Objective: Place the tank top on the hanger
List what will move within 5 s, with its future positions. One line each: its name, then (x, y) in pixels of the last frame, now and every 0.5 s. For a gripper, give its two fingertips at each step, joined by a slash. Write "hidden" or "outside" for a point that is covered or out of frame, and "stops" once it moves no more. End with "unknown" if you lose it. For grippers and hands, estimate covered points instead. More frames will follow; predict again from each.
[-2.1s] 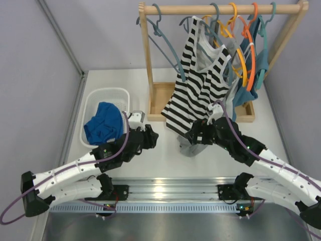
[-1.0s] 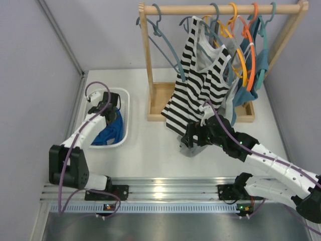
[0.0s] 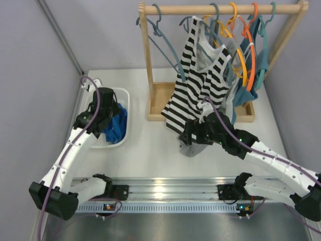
blue tank top: (110, 123) (121, 115) (127, 101) (151, 135) (163, 148) (178, 156) (177, 157) (177, 157) (177, 157) (177, 157) (179, 156)
robot's left gripper: (116, 106)/(116, 106) (119, 82)/(119, 82) (128, 59)/(128, 59) (171, 115)/(171, 115) (204, 150)/(204, 150) (189, 138)/(196, 139) (138, 131)/(144, 129) (116, 126)/(122, 123) (113, 125)/(119, 122) (117, 128)/(124, 125) (125, 134)/(132, 132)
robot's right gripper: (180, 137)/(194, 132) (181, 134)/(196, 130) (182, 132)/(197, 128) (188, 130)/(203, 126) (205, 129)/(222, 129) (200, 133)/(217, 132) (164, 142)/(177, 138) (133, 141)/(144, 135) (134, 143)/(142, 139) (144, 137)/(144, 137) (161, 125)/(161, 125)

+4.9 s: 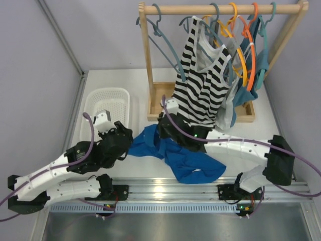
blue tank top: (178, 156) (184, 155) (186, 159) (188, 162) (188, 162) (186, 150) (172, 110) (173, 123) (174, 143) stops
robot's left gripper: (123, 133)/(131, 130) (136, 143)/(144, 142) (144, 136)/(151, 133) (156, 140)/(163, 138) (156, 142)/(156, 142) (151, 120)/(151, 120) (132, 78)/(132, 78) (139, 111)/(139, 111) (152, 153)/(152, 153) (149, 145)/(154, 145) (144, 134)/(150, 133)
robot's right gripper: (157, 126)/(158, 126) (181, 124)/(181, 124) (200, 151)/(200, 151) (201, 157)/(201, 157) (200, 156)/(200, 156) (200, 131)/(200, 131) (196, 79)/(196, 79) (198, 119)/(198, 119) (199, 152)/(205, 152) (192, 138)/(202, 137) (189, 83)/(203, 80)

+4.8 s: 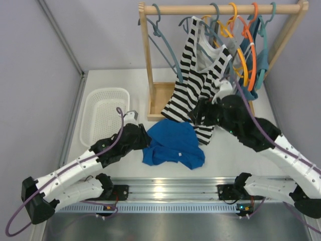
grey-blue plastic hanger: (161, 42) (161, 42) (161, 42) (161, 42) (161, 41) (163, 38) (166, 35) (170, 35) (175, 43) (189, 85) (195, 124)
robot's left gripper: (146, 139)/(151, 139) (142, 131)/(148, 130) (140, 131)/(146, 131) (139, 132)/(145, 132) (138, 133)/(144, 132) (138, 133)/(143, 132) (138, 133)/(143, 132) (137, 134)/(143, 133) (137, 134)/(143, 134) (140, 144)/(146, 143) (145, 156)/(152, 156)
robot's right gripper: (189, 113)/(202, 111) (178, 45)/(196, 40) (159, 55)/(177, 48) (161, 54)/(174, 48) (162, 55)/(170, 51) (168, 51)/(169, 51) (170, 50)/(171, 50) (173, 50)/(174, 49) (178, 53)/(180, 53) (196, 92)/(197, 91) (208, 144)/(209, 144)

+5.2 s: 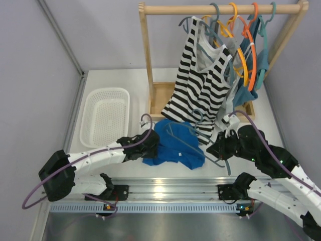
grey-blue plastic hanger: (197, 141) (196, 146) (195, 153) (188, 155) (180, 150) (173, 144) (167, 142) (166, 141) stops
robot's left gripper: (149, 153)/(157, 153) (150, 150)/(154, 151) (151, 152)/(151, 152) (152, 146)/(152, 146) (154, 141)/(154, 141) (156, 135)/(156, 135) (154, 133)/(154, 133) (148, 131)/(156, 132) (159, 130)/(167, 133) (164, 130)/(171, 133) (166, 132)/(166, 132)
robot's right gripper: (207, 149)/(208, 149) (208, 154)/(208, 154) (207, 161)/(208, 161) (200, 162)/(201, 162) (192, 160)/(193, 160) (186, 156)/(187, 155) (179, 153)/(179, 152) (177, 152)/(177, 151) stops

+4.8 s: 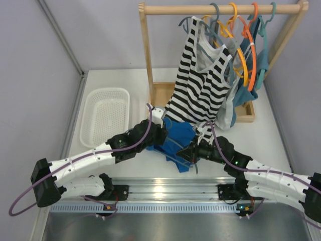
grey-blue plastic hanger: (165, 142) (165, 141) (165, 138) (167, 136) (167, 135) (166, 135) (166, 135) (166, 135) (164, 136) (161, 137) (160, 138)
robot's left gripper: (166, 131)/(168, 132) (165, 131)/(166, 131) (161, 127)/(161, 127) (163, 124)/(164, 124) (163, 123)/(163, 123) (162, 122)/(162, 122) (161, 123)/(162, 123) (161, 123)/(162, 123) (160, 125)/(160, 125) (158, 124)/(159, 124) (157, 126)/(157, 126)
robot's right gripper: (176, 153)/(176, 152) (178, 149)/(183, 145) (195, 148)/(199, 146) (188, 162)/(191, 161) (176, 169)/(181, 166) (175, 168)/(181, 166) (179, 168)/(183, 167) (182, 168)/(182, 168) (190, 165)/(190, 165) (196, 158)/(196, 158) (198, 157)/(198, 157)

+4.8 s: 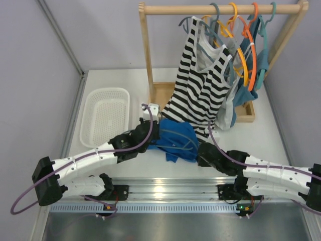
blue tank top: (174, 140) (174, 139) (174, 139) (174, 139) (174, 139) (174, 140) (175, 140) (175, 139) (174, 138) (174, 136) (176, 128)
grey-blue plastic hanger: (160, 138) (160, 139) (160, 140) (162, 139) (165, 136) (168, 134) (170, 129) (171, 126) (171, 125) (172, 122) (179, 109)
robot's left gripper: (158, 124)/(158, 124) (156, 126)/(156, 126) (156, 127)/(156, 127) (157, 127)/(158, 127) (164, 123)/(164, 123) (168, 119)/(168, 119) (169, 112)/(170, 112) (170, 110)/(171, 110) (169, 108)/(170, 108) (170, 106)/(171, 106) (162, 92)/(171, 96)
robot's right gripper: (197, 158)/(197, 158) (199, 157)/(199, 157) (199, 155)/(199, 155) (196, 150)/(196, 150) (186, 136)/(186, 136) (184, 122)/(184, 122) (183, 114)/(191, 111) (182, 114)/(190, 106) (174, 126)/(180, 118) (177, 123)/(178, 122) (184, 114)/(185, 113)

